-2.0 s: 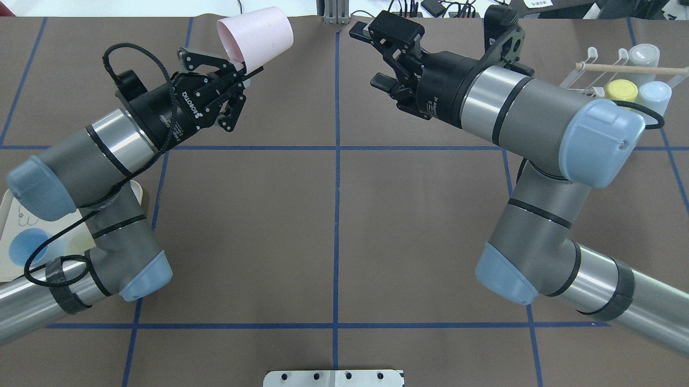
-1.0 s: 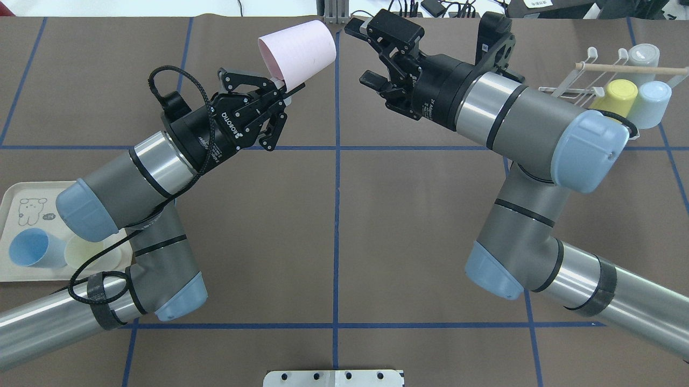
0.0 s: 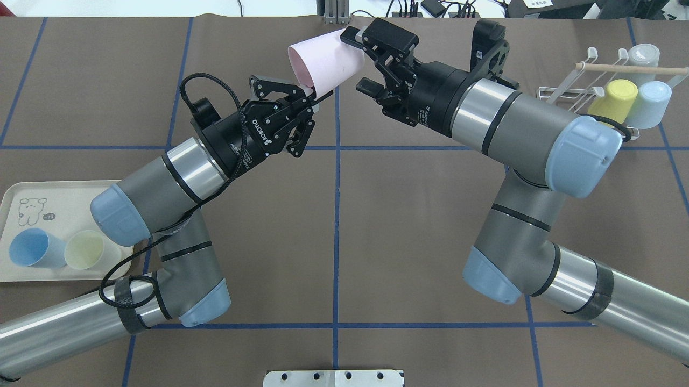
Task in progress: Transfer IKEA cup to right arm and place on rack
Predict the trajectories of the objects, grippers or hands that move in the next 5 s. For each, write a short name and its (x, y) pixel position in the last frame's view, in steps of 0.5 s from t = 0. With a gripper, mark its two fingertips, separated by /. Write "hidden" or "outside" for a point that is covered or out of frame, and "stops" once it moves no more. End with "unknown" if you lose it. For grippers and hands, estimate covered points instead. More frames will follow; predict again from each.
pink cup: (325, 62) (335, 69) (342, 74) (345, 77) (345, 79) (348, 76) (363, 58) (436, 27) (515, 2) (588, 6) (619, 12)
robot's left gripper: (328, 86)/(327, 85) (337, 90)/(337, 89) (346, 98)/(345, 96) (348, 99)/(347, 98) (348, 100)/(348, 98) (348, 113)/(335, 83) (336, 126)/(312, 78) (322, 134)/(307, 93) (314, 140)/(306, 105) (307, 144)/(300, 111) (306, 146)/(300, 113)
robot's right gripper: (345, 36)/(359, 81) (345, 36)/(359, 82) (345, 36)/(359, 82) (344, 37)/(358, 82) (343, 39)/(355, 78) (344, 43)/(355, 75) (361, 20)/(371, 53) outside/(431, 14) outside outside outside

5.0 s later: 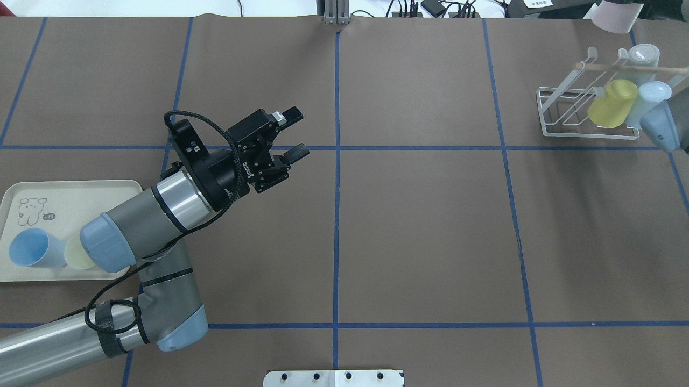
pink cup: (618, 12) (632, 24) (642, 36) (642, 45) (634, 45) (631, 42) (634, 39) (643, 29) (648, 23) (640, 31) (640, 44)
robot's left gripper: (306, 145)/(300, 113) (306, 148)/(300, 116) (303, 152)/(297, 121) (302, 154)/(297, 122) (302, 154)/(297, 123) (303, 154)/(298, 123) (305, 160)/(300, 129) (304, 168)/(299, 138) (296, 176)/(292, 147) (282, 182)/(276, 154) (280, 183)/(274, 155)
robot's right gripper: outside (618, 8)/(648, 2) (624, 23)/(654, 16) (622, 34)/(652, 27) (613, 36)/(641, 28) (610, 31)/(639, 24) (614, 28)/(643, 20) (628, 10)/(660, 2) (633, 2)/outside (623, 15)/(657, 10) (626, 28)/(659, 23)

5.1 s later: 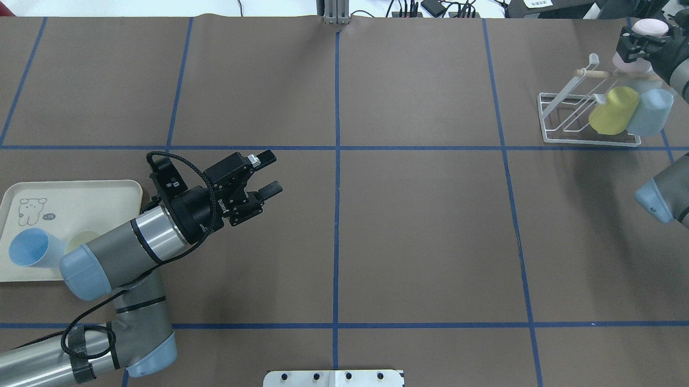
pink cup: (641, 47) (630, 53) (621, 58) (618, 60) (621, 61) (617, 64) (610, 69) stops
robot's left gripper: (280, 183)/(274, 156) (280, 184)/(274, 156) (281, 185)/(275, 157) (282, 186)/(277, 159) (285, 186)/(279, 158) (285, 186)/(279, 158) (285, 186)/(279, 158) (284, 186)/(278, 158) (274, 184)/(268, 157) (209, 157)/(209, 129) (109, 165)/(127, 151)
robot's right gripper: (625, 30)/(657, 25) (615, 36)/(647, 30) (607, 41)/(639, 35) (604, 45)/(635, 39) (607, 47)/(639, 41) (613, 46)/(644, 40) (612, 46)/(649, 39) (616, 37)/(661, 29) outside outside outside

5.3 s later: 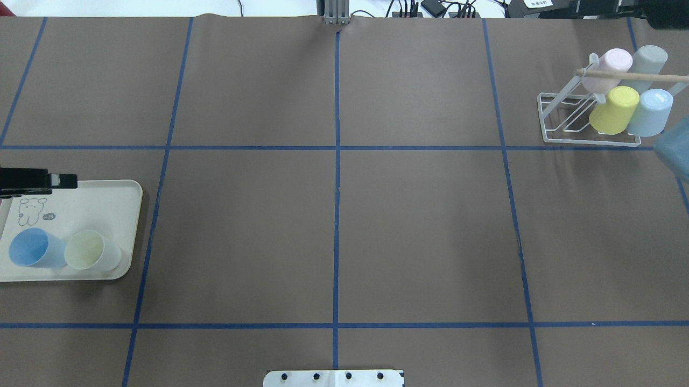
blue cup: (38, 248) (38, 248) (38, 248) (38, 248) (38, 248) (38, 248) (20, 219) (9, 176) (64, 99) (156, 53) (199, 38)
robot's left gripper: (55, 187)/(79, 181) outside/(25, 233) outside/(19, 248) outside/(27, 243) outside/(31, 243) (15, 240)/(34, 245) (14, 236)/(15, 236) outside (38, 95)/(39, 95) (153, 72)/(154, 71) (240, 69)/(240, 68)
robot's right gripper: (571, 8)/(615, 7) (547, 18)/(588, 19) (545, 17)/(586, 20) (544, 17)/(585, 20) (544, 18)/(586, 20) (544, 16)/(585, 19) (541, 11)/(582, 14) (538, 9)/(580, 12) (535, 9)/(575, 16) (522, 6)/(560, 18) outside/(506, 19)

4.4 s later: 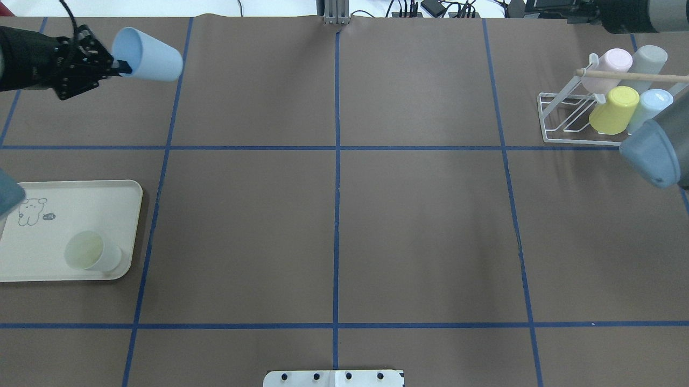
blue cup: (148, 56) (191, 41) (235, 26) (260, 19) (279, 16) (296, 22) (313, 29) (330, 35) (334, 38) (341, 39) (349, 42)
robot's left gripper: (128, 71)/(129, 70) (234, 73)/(234, 72) (243, 54)/(242, 52) (251, 47)/(251, 45) (274, 46)/(273, 45) (295, 46)/(294, 45) (308, 55)/(307, 54) (324, 63)/(323, 62) (327, 66)/(327, 65) (334, 68)/(334, 66) (345, 70)/(345, 69)
robot's right gripper: (527, 7)/(566, 17) outside/(517, 18) outside/(451, 31) (369, 7)/(386, 54) (359, 8)/(369, 58) outside/(368, 53) (366, 7)/(366, 59) (367, 15)/(366, 64) stops

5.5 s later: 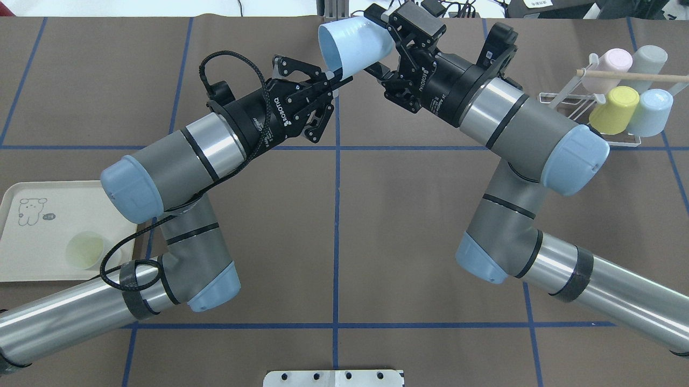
blue cup: (356, 46) (361, 52) (360, 54) (363, 47) (378, 31) (411, 40) (457, 50) (511, 53) (563, 56) (576, 55) (589, 55)
robot's left gripper: (348, 73)/(348, 72) (353, 79)/(353, 78) (355, 81)/(355, 80) (357, 90)/(350, 68) (354, 111)/(344, 58) (353, 114)/(360, 63) (302, 121)/(327, 80) (221, 135)/(252, 108) (163, 138)/(197, 120) (131, 139)/(166, 126) (124, 145)/(161, 134)
robot's right gripper: (367, 12)/(366, 61) (367, 12)/(366, 61) (365, 15)/(364, 57) (367, 12)/(366, 48) outside/(382, 26) (398, 4)/(412, 31) (461, 30)/(484, 44) (514, 44)/(543, 48) (546, 39)/(580, 38) (563, 37)/(599, 34) (571, 40)/(608, 36)

